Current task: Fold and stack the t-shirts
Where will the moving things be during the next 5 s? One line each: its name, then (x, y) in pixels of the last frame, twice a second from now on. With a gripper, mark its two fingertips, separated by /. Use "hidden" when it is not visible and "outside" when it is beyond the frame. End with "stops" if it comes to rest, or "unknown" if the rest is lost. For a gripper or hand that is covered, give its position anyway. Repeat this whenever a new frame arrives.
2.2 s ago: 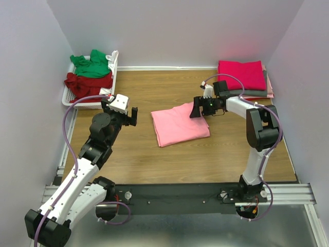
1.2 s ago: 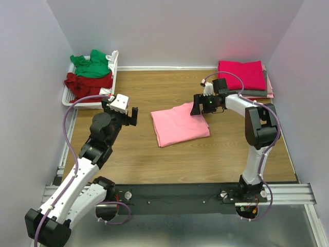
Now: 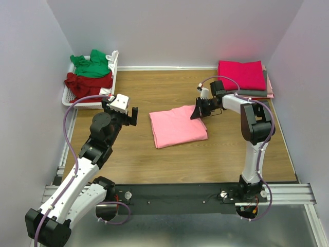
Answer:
folded pink t-shirt: (178, 127) (182, 120) (191, 106) (202, 94) (210, 86) (218, 79) (223, 72) (227, 70) (231, 68) (236, 67) (239, 69)
robot's right gripper: (191, 119)/(191, 119) (194, 109)/(194, 109) (200, 94)/(200, 94) (209, 80)/(209, 80) (217, 74)/(217, 74) (224, 66)/(224, 66) (229, 59)/(229, 59) (236, 57)/(236, 57) (239, 56)/(239, 56) (242, 53)/(242, 53) (247, 52)/(247, 52)

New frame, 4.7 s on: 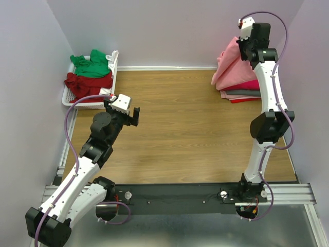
folded pink t-shirt: (237, 67) (240, 69) (240, 73) (240, 77) stops
robot's right gripper: (244, 52)/(244, 52) (251, 55)/(251, 55) (253, 61)/(253, 61) (254, 63)/(254, 63) (253, 72)/(260, 70) (260, 72)/(272, 70) (255, 68)/(268, 65) (231, 81)/(238, 73) (221, 91)/(224, 83) (223, 90)/(225, 86) (224, 82)/(224, 82)

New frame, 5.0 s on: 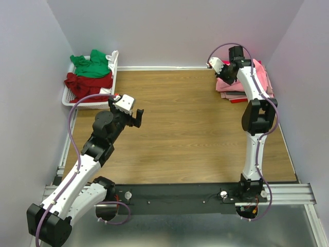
robot's right gripper: (224, 82)/(224, 82) (223, 90)/(225, 85) (224, 85)/(226, 81) (224, 89)/(226, 85) (226, 84)/(226, 84) (226, 73)/(226, 73) (225, 67)/(225, 67) (226, 61)/(226, 61) (223, 56)/(234, 50) (255, 54)/(266, 53) (247, 68)/(256, 69)

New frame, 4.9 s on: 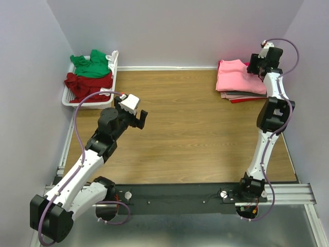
robot's right gripper: (247, 68)/(256, 69) (253, 62)/(261, 62) (252, 68)/(257, 68) (256, 68)/(256, 68) (259, 66)/(259, 66) (262, 63)/(266, 62) (240, 62)/(250, 60) (210, 73)/(220, 68) (217, 71)/(220, 70) (227, 67)/(230, 67) (224, 68)/(227, 69)

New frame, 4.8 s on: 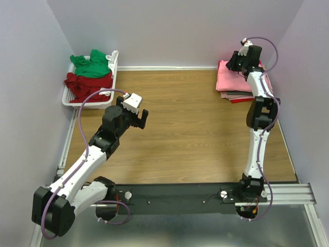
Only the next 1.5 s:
robot's right gripper: (226, 65)/(228, 65) (219, 69)/(221, 70) (211, 70)/(213, 70) (202, 65)/(210, 62)

